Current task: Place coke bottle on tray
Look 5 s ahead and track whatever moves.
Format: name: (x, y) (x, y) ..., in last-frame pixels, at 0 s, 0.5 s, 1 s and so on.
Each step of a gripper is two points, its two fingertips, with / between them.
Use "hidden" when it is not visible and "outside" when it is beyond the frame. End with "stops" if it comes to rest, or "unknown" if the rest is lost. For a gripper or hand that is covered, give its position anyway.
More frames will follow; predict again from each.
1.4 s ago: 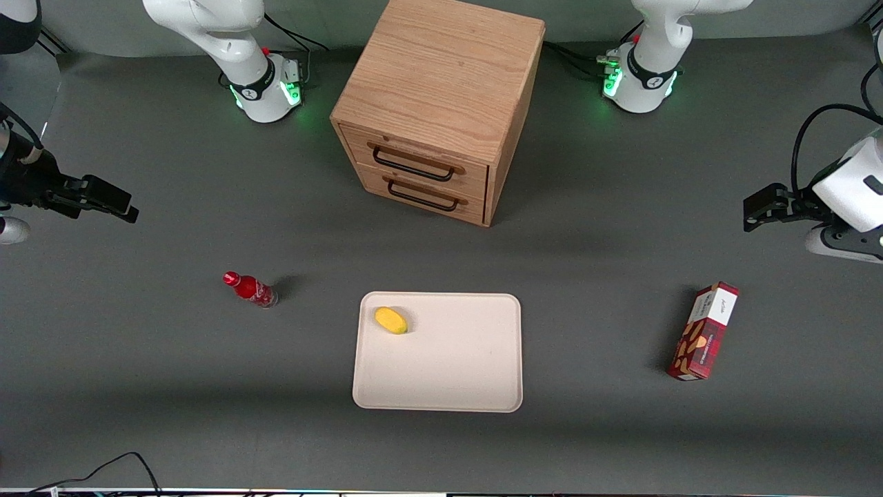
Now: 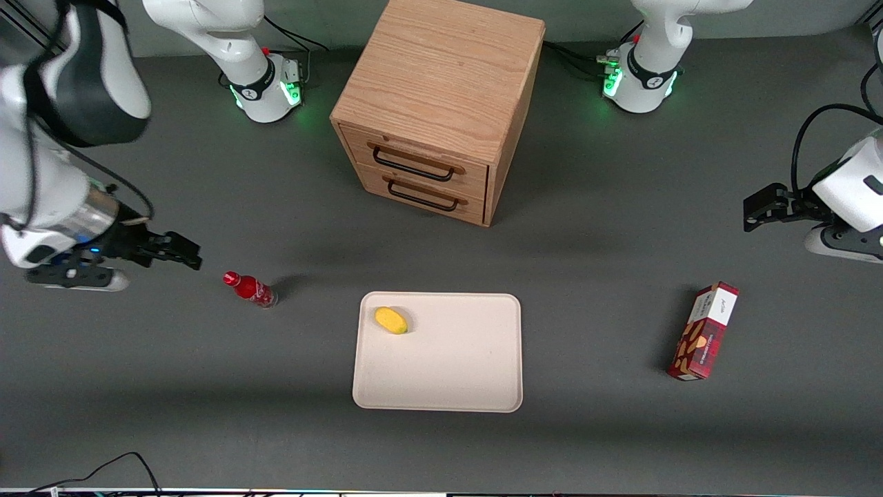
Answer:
red coke bottle: (251, 289) (251, 289) (251, 289) (251, 289) (251, 289) (240, 278) (201, 252) (171, 223) (248, 254) (302, 296) (342, 332)
gripper: (153, 262)/(199, 265) (190, 261)/(231, 261) (206, 278)/(244, 276) (221, 285)/(257, 281) (223, 285)/(249, 282) (228, 282)/(241, 281) (164, 246)/(181, 245) (120, 214)/(139, 213) (216, 249)/(233, 249) (275, 292)/(291, 291) (321, 330)/(336, 328)

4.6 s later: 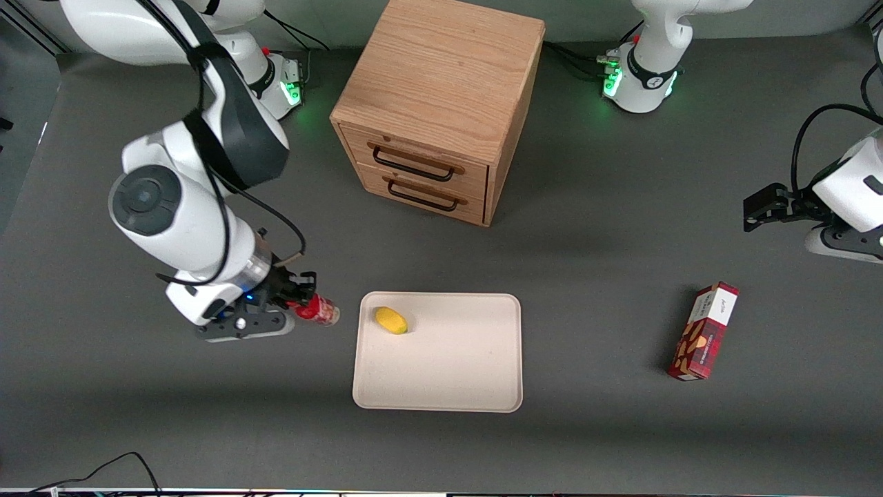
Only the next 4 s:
red coke bottle: (317, 308) (348, 338) (368, 360) (375, 375) (374, 384) stops
gripper: (289, 304)/(306, 302) (328, 339)/(344, 336) (347, 357)/(362, 355) (355, 364)/(369, 361) (350, 372)/(372, 369) (328, 368)/(371, 363) (234, 315)/(284, 317) (138, 242)/(190, 247) (100, 216)/(152, 222)

